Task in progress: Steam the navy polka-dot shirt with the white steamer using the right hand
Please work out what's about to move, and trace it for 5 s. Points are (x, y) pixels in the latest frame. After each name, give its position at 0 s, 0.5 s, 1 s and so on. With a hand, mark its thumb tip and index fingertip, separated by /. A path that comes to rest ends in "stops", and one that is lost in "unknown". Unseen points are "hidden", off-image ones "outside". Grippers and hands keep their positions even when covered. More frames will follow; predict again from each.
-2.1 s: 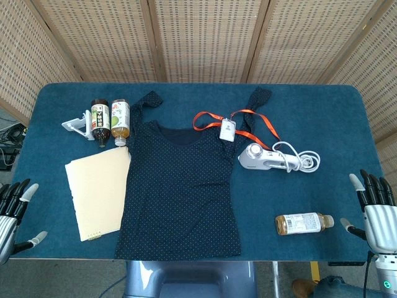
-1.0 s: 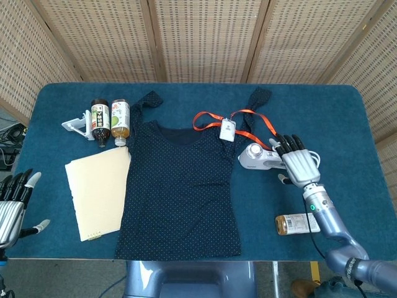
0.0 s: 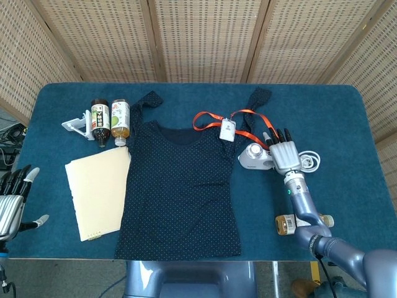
white handheld steamer: (275, 159) (275, 158) (272, 154) (262, 143) (224, 160) (195, 190) (199, 195) (221, 191) (226, 202) (213, 221) (214, 223)
left hand: (48, 215)/(38, 168) (47, 214)/(37, 167) (47, 213)/(37, 166) (49, 214)/(40, 167) (48, 215)/(38, 167) (47, 215)/(37, 167) (49, 215)/(40, 169) (53, 217)/(45, 170) stops
right hand: (272, 165)/(264, 132) (273, 163)/(267, 127) (272, 158)/(270, 143) (265, 147)/(261, 130) (227, 164)/(219, 147) (196, 192)/(186, 177) (201, 196)/(190, 184) (222, 193)/(212, 181) (226, 204)/(216, 193) (212, 224)/(200, 214) (213, 225)/(201, 215)

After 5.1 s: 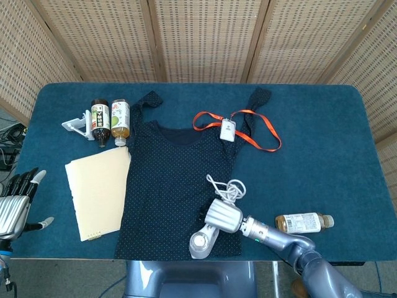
white handheld steamer: (215, 223) (231, 199) (223, 181) (211, 180) (198, 196) (197, 202) (216, 189) (219, 191) (206, 208) (211, 206) (222, 195)
left hand: (53, 218)/(45, 171) (53, 218)/(45, 171) (49, 215)/(39, 168) (46, 214)/(34, 166) (45, 214)/(33, 167) (46, 214)/(34, 167) (49, 215)/(39, 168) (51, 215)/(41, 169) stops
right hand: (213, 225)/(202, 215) (230, 200)/(220, 188) (220, 182)/(212, 166) (208, 183)/(199, 168) (195, 199)/(184, 187) (195, 205)/(184, 194) (215, 192)/(205, 179) (217, 195)/(207, 182) (203, 212)/(191, 201) (208, 209)/(196, 198) (220, 198)/(209, 185)

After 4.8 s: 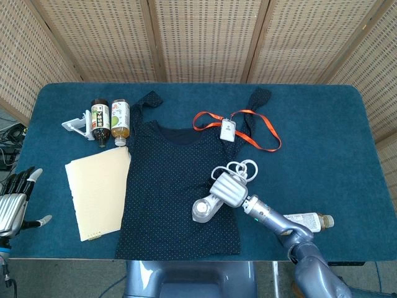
white handheld steamer: (221, 194) (223, 195) (210, 218) (221, 207) (243, 182) (270, 153) (283, 156) (286, 160) (284, 166) (285, 178) (288, 185)
left hand: (51, 216)/(42, 169) (51, 216)/(42, 169) (51, 216)/(42, 169) (52, 217)/(43, 170) (53, 217)/(45, 171) (54, 217)/(46, 171) (56, 217)/(48, 171) (56, 218)/(49, 171) (56, 221)/(49, 174) (56, 228)/(48, 179) (55, 234)/(47, 185)
right hand: (220, 197)/(210, 184) (220, 199)/(209, 187) (206, 223)/(194, 213) (219, 211)/(207, 199) (241, 186)/(232, 172) (267, 158)/(259, 141) (278, 160)/(271, 144) (280, 162)/(271, 137) (279, 165)/(268, 133) (282, 176)/(272, 144) (294, 195)/(281, 158)

